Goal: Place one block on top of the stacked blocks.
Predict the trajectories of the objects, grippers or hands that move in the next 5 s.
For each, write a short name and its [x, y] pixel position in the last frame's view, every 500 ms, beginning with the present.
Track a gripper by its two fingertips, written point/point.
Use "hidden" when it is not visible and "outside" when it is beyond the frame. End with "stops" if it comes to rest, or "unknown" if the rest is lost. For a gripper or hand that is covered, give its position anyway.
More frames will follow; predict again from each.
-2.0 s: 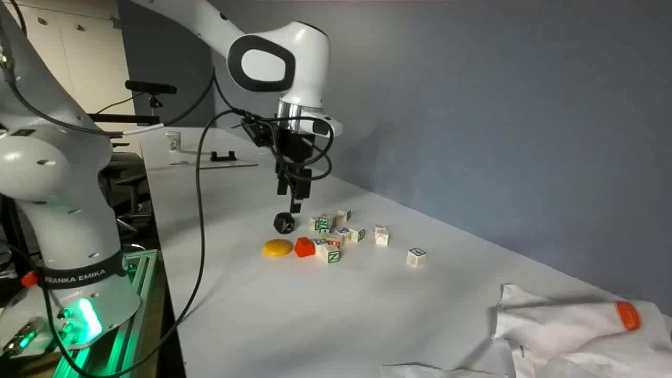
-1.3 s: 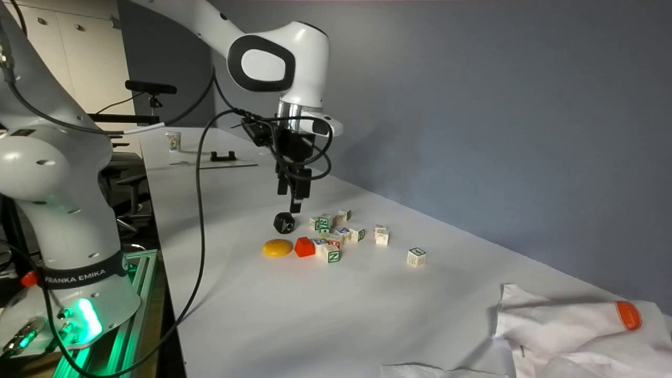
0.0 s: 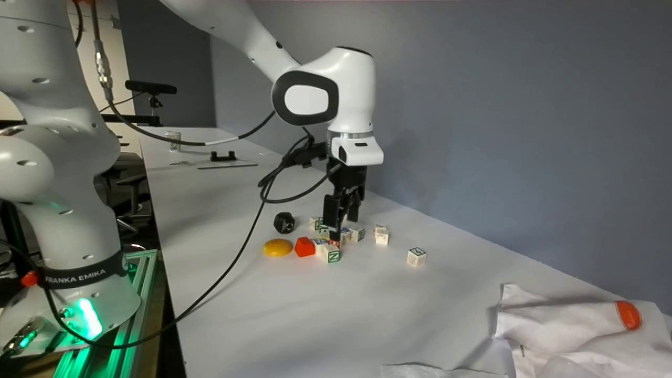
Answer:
wooden block with green Z: [331, 254] [331, 254] [331, 254] [331, 254] [331, 254] [331, 254] [331, 254] [331, 254] [331, 254] [334, 251] [339, 243]
gripper: [336, 239]/[352, 222] [345, 228]/[370, 215] [346, 227]/[373, 215] [331, 224]/[354, 209] [316, 232]/[343, 222] [312, 239]/[343, 233] [312, 245]/[344, 241] [318, 253]/[351, 247] [324, 259]/[352, 252] [328, 256]/[348, 251] [333, 246]/[344, 243]

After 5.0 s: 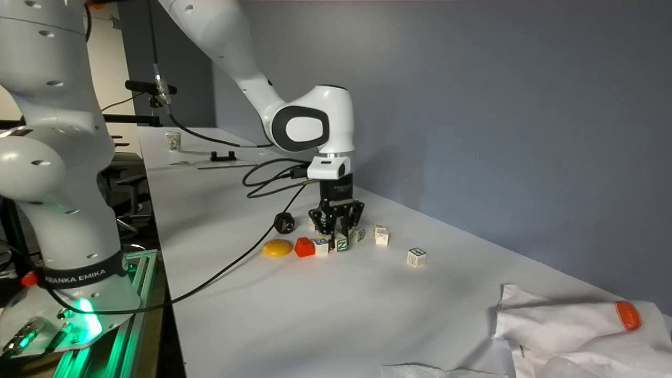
wooden block with green Z: [339, 243] [332, 208] [334, 196] [332, 201] [331, 206] [328, 208] stops
gripper: [333, 246]/[344, 243] [326, 211]/[335, 208] [330, 201]/[336, 198] [328, 203]/[332, 199] [329, 211]/[332, 207] [325, 212]/[328, 208] stops

